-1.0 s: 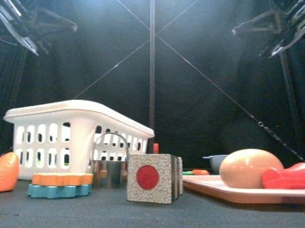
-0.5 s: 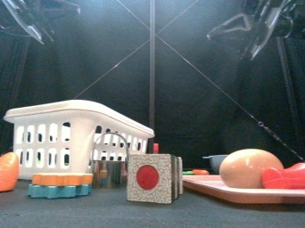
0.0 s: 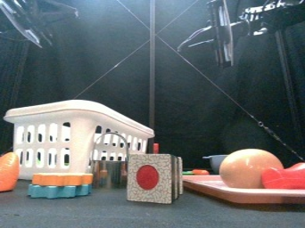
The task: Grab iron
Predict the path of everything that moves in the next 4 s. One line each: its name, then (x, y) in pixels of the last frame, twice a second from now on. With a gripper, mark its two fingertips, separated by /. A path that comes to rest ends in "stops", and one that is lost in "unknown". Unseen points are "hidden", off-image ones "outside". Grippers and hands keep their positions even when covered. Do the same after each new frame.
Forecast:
robot's left gripper: (74, 11)/(74, 11) (75, 20)/(75, 20) (76, 25)/(76, 25) (76, 27)/(76, 27) (76, 29)/(76, 29) (76, 30)/(76, 30) stops
robot's right gripper: (183, 45)/(183, 46) (184, 76)/(184, 76) (186, 94)/(187, 94) (174, 119)/(174, 119) (156, 128)/(161, 130) (148, 132)/(162, 137) (145, 136)/(160, 140) (145, 137)/(163, 141) (152, 145)/(164, 147)

